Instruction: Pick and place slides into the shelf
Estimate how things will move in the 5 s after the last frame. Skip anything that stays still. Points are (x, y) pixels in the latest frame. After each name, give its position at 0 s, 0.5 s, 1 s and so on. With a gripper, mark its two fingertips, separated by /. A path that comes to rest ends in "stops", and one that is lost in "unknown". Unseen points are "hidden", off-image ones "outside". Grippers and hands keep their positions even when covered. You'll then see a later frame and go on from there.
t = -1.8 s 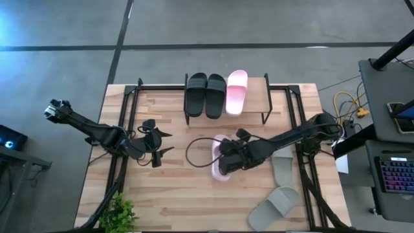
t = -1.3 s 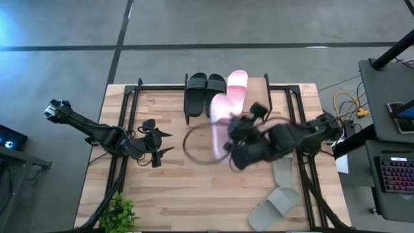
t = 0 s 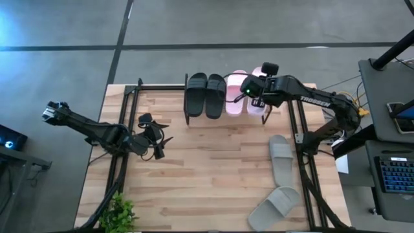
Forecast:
robot's right gripper: (259, 81)/(259, 81) (256, 81)/(256, 81) (257, 84)/(257, 84) (257, 86)/(258, 82) (261, 80)/(265, 73) (258, 85)/(261, 79) (262, 88)/(264, 81) (268, 91)/(271, 84) (260, 84)/(264, 77) (265, 88)/(269, 81) (266, 96)/(271, 90)

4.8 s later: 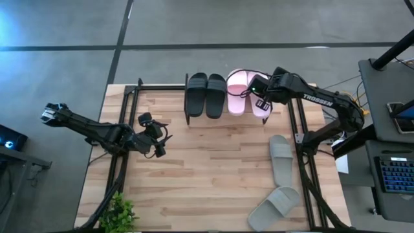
robot's right gripper: (266, 90)/(270, 83) (272, 98)/(277, 93) (279, 96)/(279, 96) (267, 96)/(267, 96) (272, 95)/(273, 94) (245, 87)/(245, 87) (242, 106)/(243, 106) (248, 119)/(248, 119) (251, 119)/(252, 119) (258, 116)/(259, 116) (241, 110)/(241, 110)

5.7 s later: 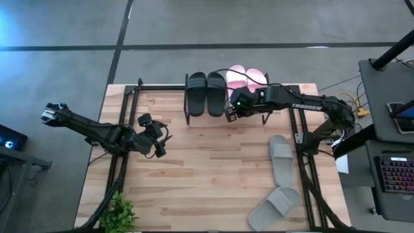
robot's left gripper: (168, 125)/(172, 135) (168, 125)/(172, 135) (168, 125)/(172, 135) (168, 125)/(172, 135) (168, 125)/(172, 135) (167, 126)/(171, 135) (167, 126)/(171, 135) (170, 131)/(173, 140) (171, 141)/(172, 150) (171, 144)/(172, 154) (171, 145)/(172, 154)
robot's right gripper: (235, 111)/(236, 111) (238, 106)/(238, 106) (236, 111)/(236, 111) (256, 108)/(257, 108) (260, 114)/(260, 113) (258, 116)/(258, 116) (254, 113)/(254, 113) (250, 138)/(250, 138) (260, 181)/(260, 181) (272, 197)/(274, 196) (271, 209)/(279, 204)

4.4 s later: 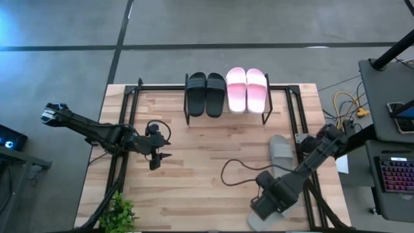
gray slide: (274, 208) (274, 208) (274, 208) (274, 208) (274, 208) (273, 208) (266, 204) (238, 183) (223, 149) (218, 141) (215, 139)
gray slide: (282, 162) (282, 162) (282, 162) (282, 162) (282, 162) (282, 162) (280, 161) (273, 155) stops
robot's right gripper: (272, 196)/(272, 196) (270, 204)/(278, 200) (275, 215)/(282, 209) (271, 220)/(279, 216) (273, 219)/(281, 215) (279, 208)/(286, 203) (280, 203)/(280, 203) (239, 179)/(239, 179) (226, 131)/(226, 131) (218, 130)/(218, 126) (218, 139)/(220, 131)

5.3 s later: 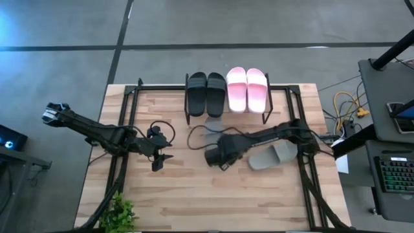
gray slide: (274, 155) (274, 155) (274, 155) (274, 155) (274, 155) (272, 155) (241, 150) (239, 146) (238, 142) stops
robot's right gripper: (233, 154)/(239, 148) (263, 172)/(270, 168) (280, 162)/(287, 160) (280, 161)/(289, 157) (282, 153)/(290, 150) (280, 153)/(282, 152) (246, 136)/(246, 136) (239, 132)/(239, 131) (237, 136)/(237, 130) (237, 142)/(238, 135) (236, 175)/(240, 174)

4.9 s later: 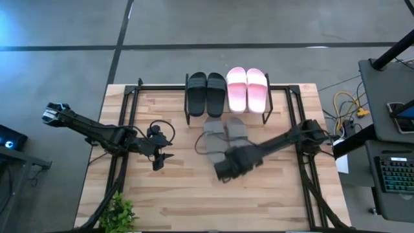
gray slide: (214, 139) (214, 139) (214, 139) (214, 139) (214, 139) (215, 132) (215, 119) (215, 114) stops
gray slide: (237, 141) (237, 141) (236, 131) (235, 120) (234, 116) (234, 116) (234, 116) (234, 116) (234, 115) (234, 115) (234, 111)
robot's right gripper: (237, 169)/(241, 167) (241, 176)/(242, 176) (238, 158)/(239, 157) (235, 139)/(236, 138) (229, 160)/(229, 160) (215, 167)/(215, 167) (211, 145)/(211, 145) (212, 137)/(212, 137) (230, 149)/(230, 149) (232, 136)/(233, 136) (229, 142)/(229, 142)

